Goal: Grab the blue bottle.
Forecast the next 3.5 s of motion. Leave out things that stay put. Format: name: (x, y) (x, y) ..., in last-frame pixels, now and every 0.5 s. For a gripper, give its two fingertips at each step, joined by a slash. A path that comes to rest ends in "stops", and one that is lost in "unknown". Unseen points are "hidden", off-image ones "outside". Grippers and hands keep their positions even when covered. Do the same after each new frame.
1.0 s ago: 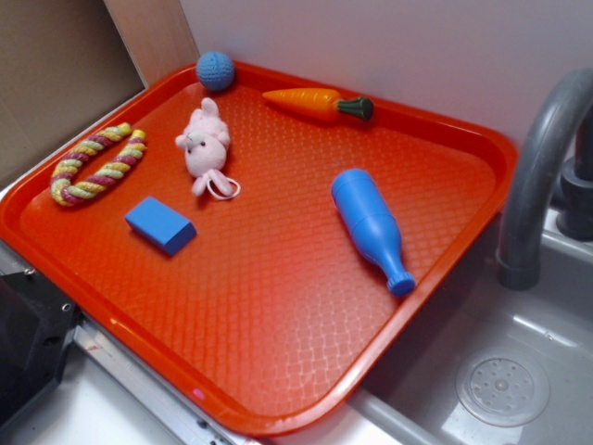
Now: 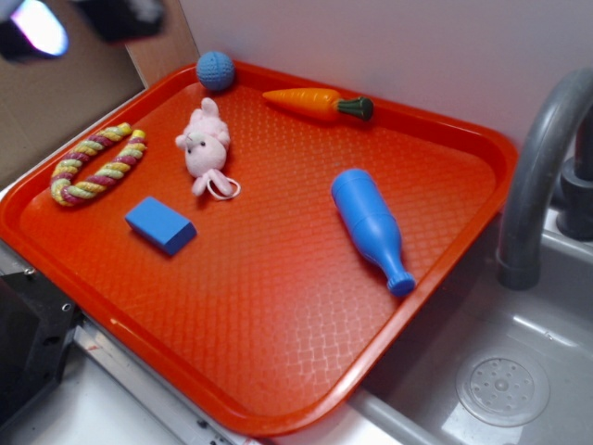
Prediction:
blue plastic bottle: (370, 226) (370, 226) (370, 226) (369, 229) (359, 211) (312, 167) (201, 83) (100, 8)
robot's right gripper: (54, 45)/(128, 31) (205, 100)/(296, 70) (283, 149)/(368, 127) (327, 214)/(408, 202) (352, 228)/(425, 221) (322, 180)/(380, 186) (245, 43)/(285, 51) outside

